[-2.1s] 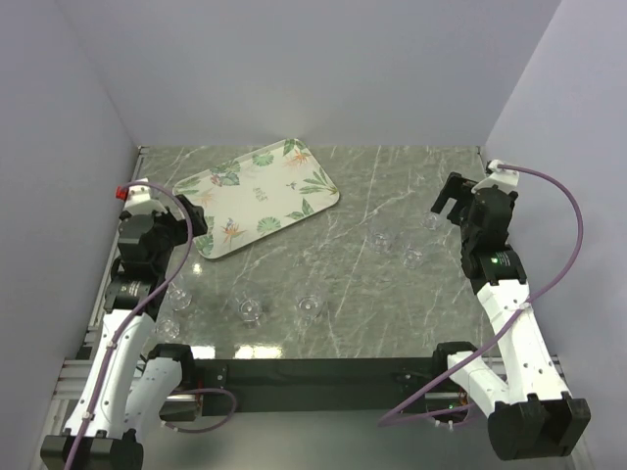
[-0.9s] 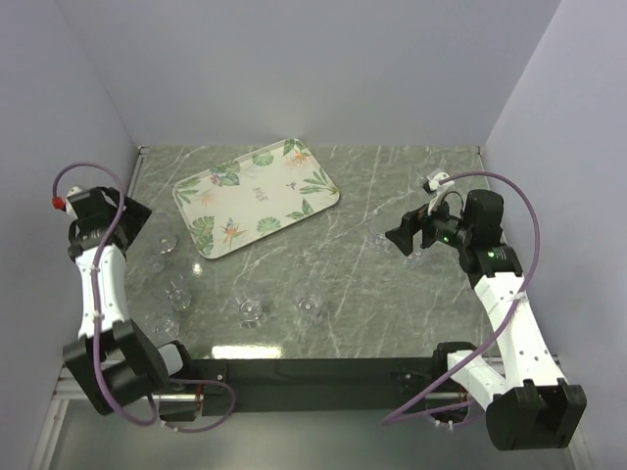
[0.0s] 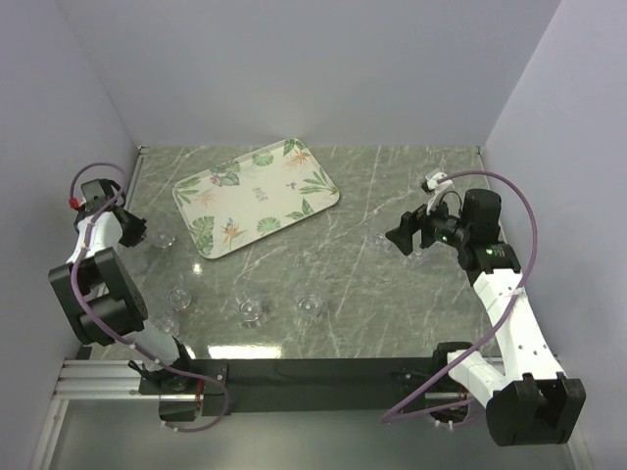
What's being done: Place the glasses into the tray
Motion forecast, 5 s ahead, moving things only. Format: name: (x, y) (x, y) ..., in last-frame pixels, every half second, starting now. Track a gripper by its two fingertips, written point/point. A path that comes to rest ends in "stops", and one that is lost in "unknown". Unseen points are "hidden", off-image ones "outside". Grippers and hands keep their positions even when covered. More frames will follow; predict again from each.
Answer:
small clear glass: (163, 237) (163, 235) (160, 206) (175, 185) (186, 185) (188, 191) stops
robot's left gripper: (142, 238)/(144, 236) (143, 237)/(144, 236) (136, 209)/(137, 208) (158, 176)/(159, 176) (168, 180)/(168, 180) (169, 188)/(174, 183) (154, 190)/(172, 173) (122, 236)/(142, 211) (108, 265)/(124, 242) (114, 264)/(126, 250) (120, 260)/(123, 257)
robot's right gripper: (387, 233)/(411, 215) (391, 231)/(416, 214) (392, 230)/(417, 214) (394, 230)/(419, 213) (394, 229)/(420, 213) (396, 229)/(421, 213) (397, 228)/(422, 213) (399, 228)/(425, 213) (408, 226)/(434, 215) stops

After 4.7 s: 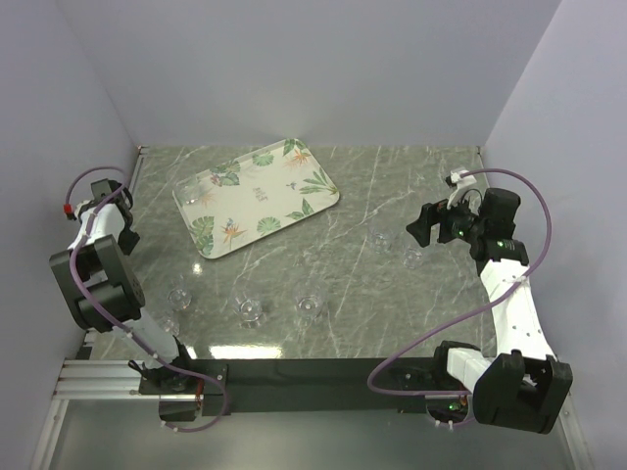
small clear glass: hidden hidden hidden (179, 210) (209, 183) stops
robot's left gripper: (117, 264)/(126, 254) (121, 258)/(121, 258) (137, 241)/(137, 241) (174, 202)/(174, 202) (213, 176)/(213, 176) (219, 170)/(219, 170) (217, 177)/(225, 175) (210, 168)/(233, 164) (167, 188)/(199, 177) (152, 214)/(186, 203) (149, 219)/(184, 207)
robot's right gripper: (408, 226)/(434, 215) (410, 226)/(436, 215) (410, 225)/(437, 215) (411, 225)/(438, 214) (411, 225)/(438, 213) (411, 225)/(438, 213) (411, 225)/(437, 213) (408, 229)/(433, 215) (366, 261)/(377, 231) (336, 286)/(333, 250) (319, 292)/(315, 258)

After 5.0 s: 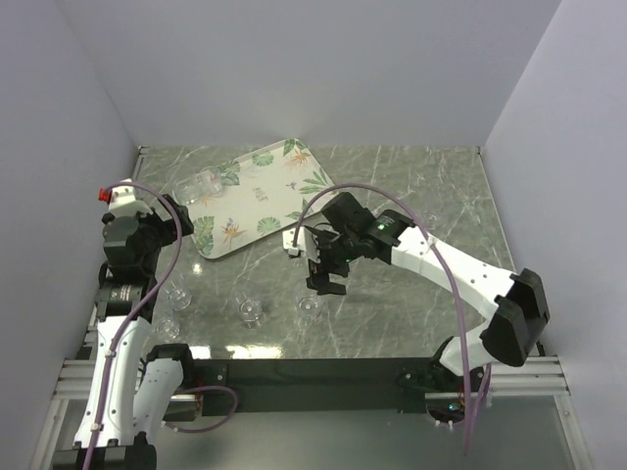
clear glass tumbler: (309, 303) (308, 301) (309, 296) (295, 215) (289, 167) (298, 156) (307, 163) (309, 169) stops
robot's left gripper: (149, 218)/(184, 207) (144, 218)/(180, 206) (142, 218)/(178, 205) (140, 219)/(176, 205) (140, 221)/(175, 206) (140, 222)/(175, 207) (140, 222)/(175, 208) (139, 223)/(174, 208) (139, 223)/(174, 208) (147, 219)/(182, 206) (172, 217)/(202, 204)
robot's right gripper: (318, 293)/(314, 258) (308, 288)/(309, 266) (307, 280)/(307, 280) (300, 206)/(300, 206) (300, 149)/(300, 149) (322, 151)/(322, 151) (324, 160)/(324, 160) (325, 166)/(326, 167) (318, 167)/(333, 170) (315, 154)/(341, 158) (328, 188)/(349, 171)

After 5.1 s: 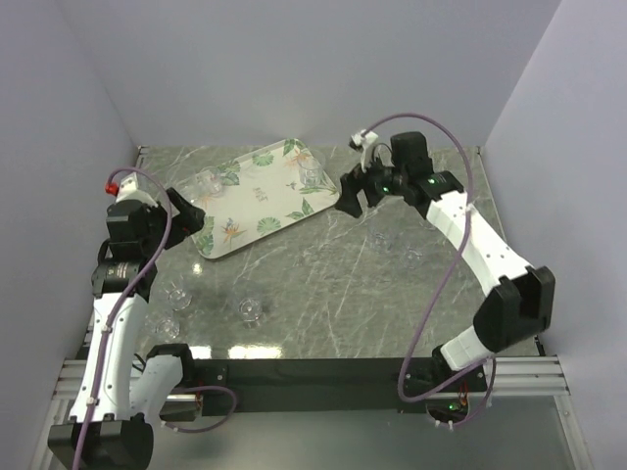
clear glass tumbler: (176, 293) (176, 293) (176, 293) (179, 285) (183, 263) (193, 223) (196, 208) stops
robot's left gripper: (173, 228)/(202, 211) (170, 261)/(192, 235) (175, 277)/(191, 256) (184, 271)/(184, 271) (184, 244)/(185, 244) (200, 207)/(200, 207) (205, 194)/(205, 194) (199, 199)/(212, 193) (184, 191)/(210, 181) (184, 223)/(215, 213) (211, 253)/(235, 238)
robot's right gripper: (336, 205)/(355, 186) (368, 234)/(386, 212) (372, 232)/(391, 212) (377, 229)/(396, 211) (379, 229)/(397, 211) (380, 228)/(398, 210) (383, 227)/(402, 210) (385, 226)/(404, 209) (386, 228)/(405, 210) (386, 233)/(403, 213) (387, 233)/(405, 213)

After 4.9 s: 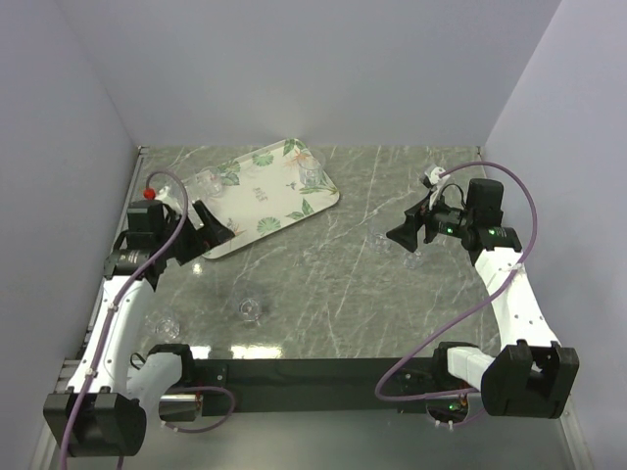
clear glass tumbler: (249, 305) (249, 305) (249, 305) (249, 305) (249, 305) (252, 285) (251, 201) (241, 172) (236, 173) stops
robot's left gripper: (207, 248)/(233, 233) (219, 274)/(241, 256) (222, 292)/(247, 274) (222, 306)/(248, 291) (230, 305)/(235, 303) (234, 284)/(234, 283) (237, 200)/(237, 200) (225, 174)/(225, 174) (224, 176)/(224, 176) (219, 174)/(229, 170) (202, 165)/(225, 154)
robot's right gripper: (387, 233)/(405, 213) (387, 233)/(405, 213) (387, 234)/(405, 214) (388, 234)/(405, 213) (389, 233)/(407, 213) (391, 232)/(409, 212) (392, 232)/(410, 211) (392, 232)/(410, 211) (392, 232)/(410, 211) (393, 232)/(410, 211) (397, 239)/(416, 218)

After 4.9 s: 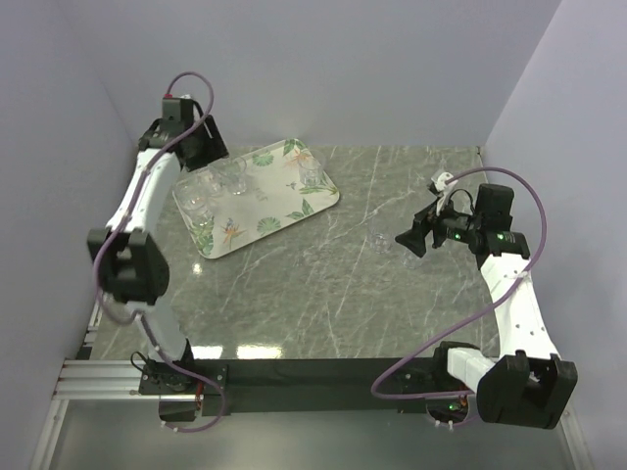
clear glass tumbler: (381, 236) (381, 236) (381, 236) (381, 236) (381, 236) (378, 235) (336, 206) (310, 193) (310, 186) (319, 188) (324, 190)
robot's left gripper: (207, 164)/(228, 154) (188, 196)/(217, 185) (186, 204)/(216, 194) (186, 206)/(215, 196) (184, 206)/(215, 195) (184, 205)/(214, 195) (181, 206)/(212, 195) stops
robot's right gripper: (396, 237)/(415, 216) (394, 232)/(416, 214) (388, 227)/(415, 214) (385, 218)/(405, 209) (389, 221)/(396, 217) (387, 223)/(387, 223) (349, 198)/(349, 198) (321, 183)/(321, 183) (324, 176)/(324, 176) (331, 179)/(334, 178) (331, 182)/(348, 175)

